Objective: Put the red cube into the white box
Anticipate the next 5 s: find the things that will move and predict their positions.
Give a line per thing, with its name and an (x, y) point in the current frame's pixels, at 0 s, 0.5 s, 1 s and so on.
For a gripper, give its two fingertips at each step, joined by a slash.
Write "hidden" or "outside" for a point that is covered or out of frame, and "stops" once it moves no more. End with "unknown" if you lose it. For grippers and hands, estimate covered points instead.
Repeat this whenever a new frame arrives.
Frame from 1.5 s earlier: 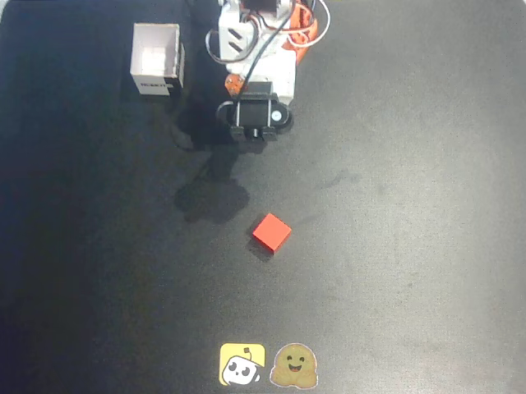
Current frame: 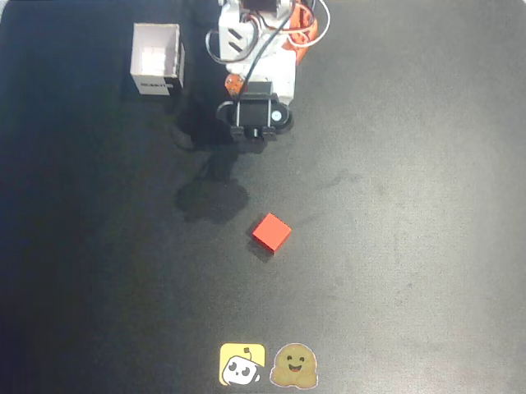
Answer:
gripper: (265, 134)/(264, 134) (264, 138)/(264, 138) (261, 161)/(261, 161) (271, 210)/(270, 210) (275, 227)/(275, 227) (294, 239)/(268, 251) (302, 244)/(281, 260) (290, 239)/(268, 254) (290, 234)/(267, 250) (296, 225)/(267, 229) (289, 228)/(266, 219)

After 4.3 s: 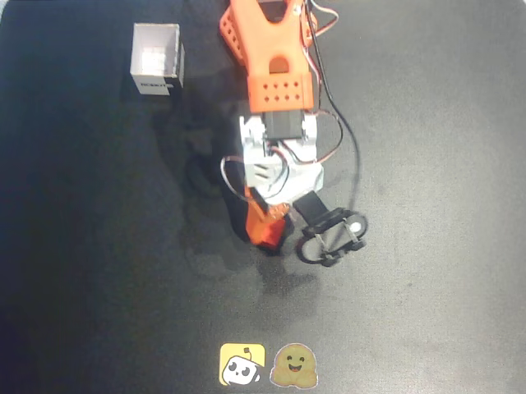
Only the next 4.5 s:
red cube: (272, 232) (272, 232) (272, 232) (269, 234) (234, 195) (144, 67) (150, 67) (155, 68) hidden (155, 68)
gripper: (293, 224)/(268, 235) (292, 228)/(263, 222) (287, 231)/(267, 220) (284, 243)/(271, 235) (250, 206)/(239, 195) (147, 80)/(145, 65) (158, 56)/(159, 37) (115, 59)/(110, 49) (219, 145)/(218, 145) (268, 150)/(267, 150)

